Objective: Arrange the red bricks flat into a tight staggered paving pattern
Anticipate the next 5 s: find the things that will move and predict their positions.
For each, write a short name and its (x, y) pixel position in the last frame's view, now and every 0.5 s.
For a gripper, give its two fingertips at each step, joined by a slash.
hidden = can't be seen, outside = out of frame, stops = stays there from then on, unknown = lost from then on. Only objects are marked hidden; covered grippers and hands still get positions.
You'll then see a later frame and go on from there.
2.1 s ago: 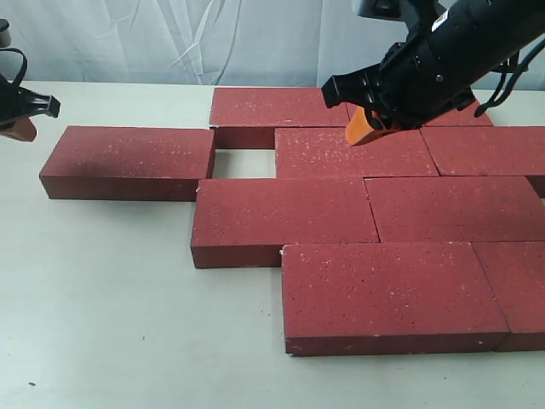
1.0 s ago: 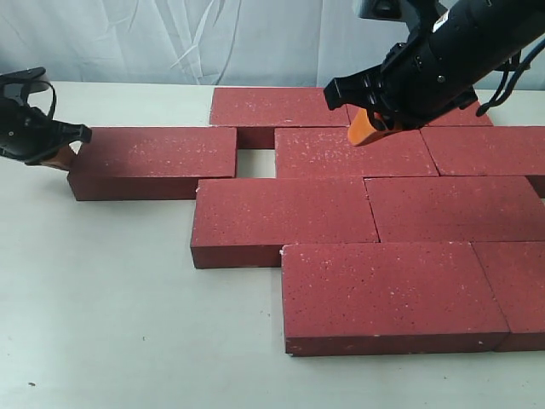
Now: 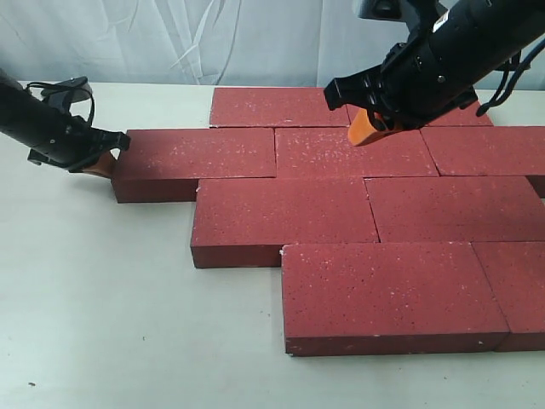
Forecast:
robot's left gripper: (120, 176)/(120, 176) (94, 176)/(94, 176) (59, 143)/(60, 143) outside outside outside stops
robot's right gripper: (354, 139)/(354, 139) (354, 139)/(354, 139) (354, 139)/(354, 139) (356, 140)/(356, 140) (419, 187)/(419, 187) (508, 172)/(508, 172) outside outside outside outside outside

